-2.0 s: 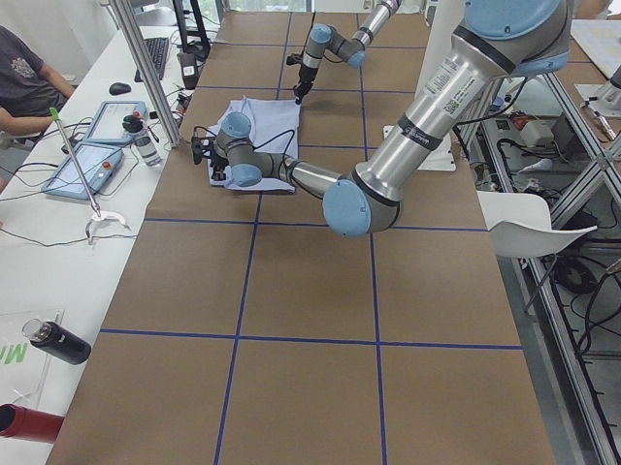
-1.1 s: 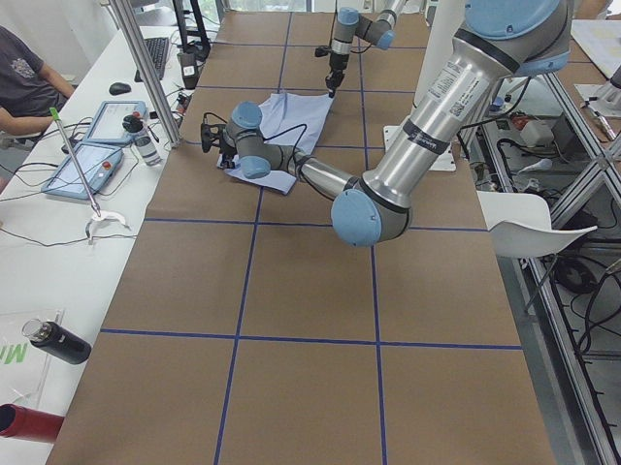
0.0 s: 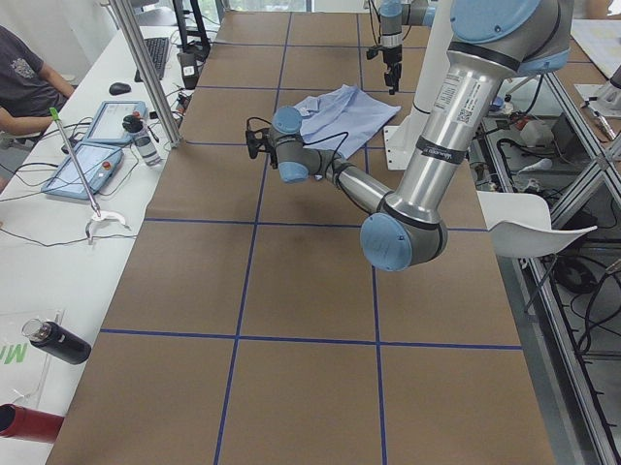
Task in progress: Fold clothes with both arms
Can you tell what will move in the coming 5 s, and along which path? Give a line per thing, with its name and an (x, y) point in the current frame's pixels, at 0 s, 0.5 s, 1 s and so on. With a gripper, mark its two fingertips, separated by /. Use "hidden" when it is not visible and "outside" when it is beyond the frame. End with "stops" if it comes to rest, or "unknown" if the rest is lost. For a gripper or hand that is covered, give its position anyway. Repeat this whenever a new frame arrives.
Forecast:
light blue shirt: (333, 123) (333, 123) (333, 123) (333, 123) (333, 123) (333, 123) (321, 129) (307, 136) (293, 143) stops
robot's left gripper: (275, 165)/(273, 152) (302, 173)/(299, 160) (312, 181)/(308, 168) (318, 183)/(314, 171) (321, 182)/(318, 172) (319, 176)/(319, 176) (293, 176)/(293, 176) (236, 169)/(236, 168) (224, 156)/(224, 151) (246, 155)/(246, 142) (253, 158)/(252, 145)
robot's right gripper: (390, 95)/(394, 91) (353, 83)/(364, 80) (338, 87)/(349, 85) (337, 87)/(349, 85) (337, 86)/(348, 84) (337, 85)/(348, 84) (336, 85)/(348, 83) (335, 85)/(347, 84) (323, 94)/(335, 93) (322, 104)/(333, 101) (337, 118)/(342, 110)

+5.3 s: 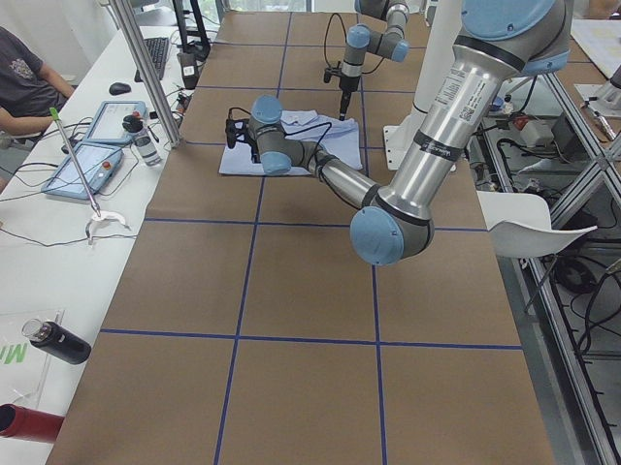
robot's right gripper: (343, 123)/(344, 113) (347, 129)/(345, 120) (349, 130)/(347, 123) (347, 125)/(347, 125) (351, 116)/(351, 116) (356, 118)/(356, 117) (355, 118)/(355, 111) (350, 117)/(357, 111) (347, 121)/(355, 116) stops

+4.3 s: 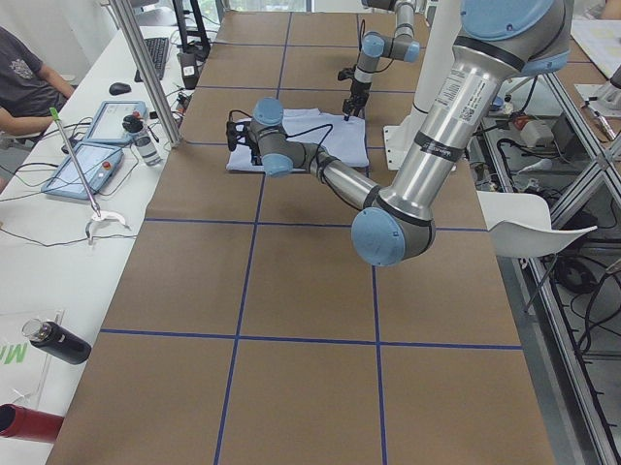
robot's left gripper: (253, 162)/(252, 150) (253, 162)/(252, 149) (253, 161)/(252, 149) (253, 161)/(252, 148) (253, 161)/(252, 149) (290, 158)/(287, 146) (334, 166)/(329, 152) (351, 170)/(346, 157) (362, 172)/(357, 161) (366, 172)/(362, 162) (364, 166)/(364, 166)

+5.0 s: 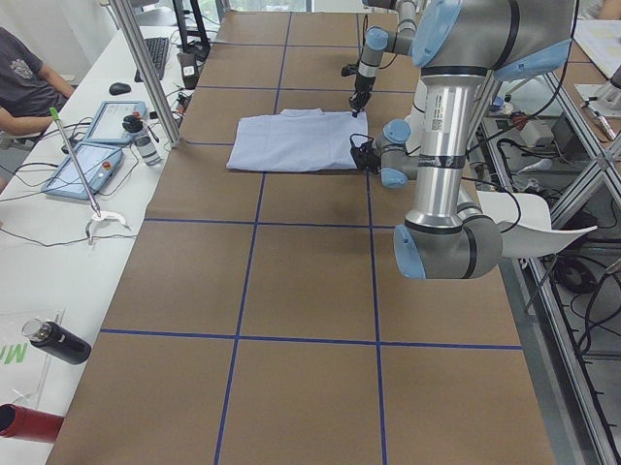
light blue shirt: (298, 141) (304, 138) (311, 135) (307, 137) (301, 141) (294, 142) (287, 141) (279, 140) (274, 140) stops
robot's left gripper: (364, 167)/(364, 166) (367, 147)/(366, 147) (371, 126)/(371, 125) (361, 111)/(361, 110) (329, 117)/(329, 117) (301, 128)/(301, 127) (283, 134)/(282, 134) (267, 142)/(267, 142) (242, 155)/(242, 154) (227, 158)/(221, 143) (226, 168)/(225, 152)
robot's right gripper: (355, 118)/(355, 118) (355, 113)/(355, 113) (358, 91)/(359, 91) (340, 84)/(340, 84) (318, 89)/(319, 89) (304, 92)/(305, 92) (292, 100)/(292, 100) (276, 107)/(277, 107) (253, 114)/(260, 112) (237, 101)/(254, 96) (244, 94)/(258, 89)

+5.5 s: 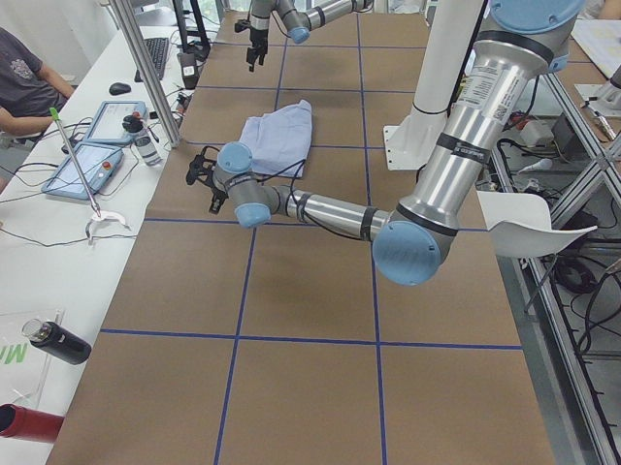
robot's left gripper: (213, 216)/(221, 199) (196, 268)/(209, 250) (197, 280)/(211, 259) (226, 302)/(243, 271) (251, 308)/(265, 276) (250, 304)/(264, 272) (247, 305)/(261, 272) (252, 304)/(266, 272) (252, 301)/(266, 269) (250, 289)/(265, 257) (249, 288)/(264, 257)
robot's right gripper: (253, 70)/(261, 64) (262, 41)/(266, 35) (279, 23)/(279, 17) (293, 19)/(293, 12) (297, 19)/(297, 12) (298, 24)/(297, 17) (299, 28)/(298, 21) stops

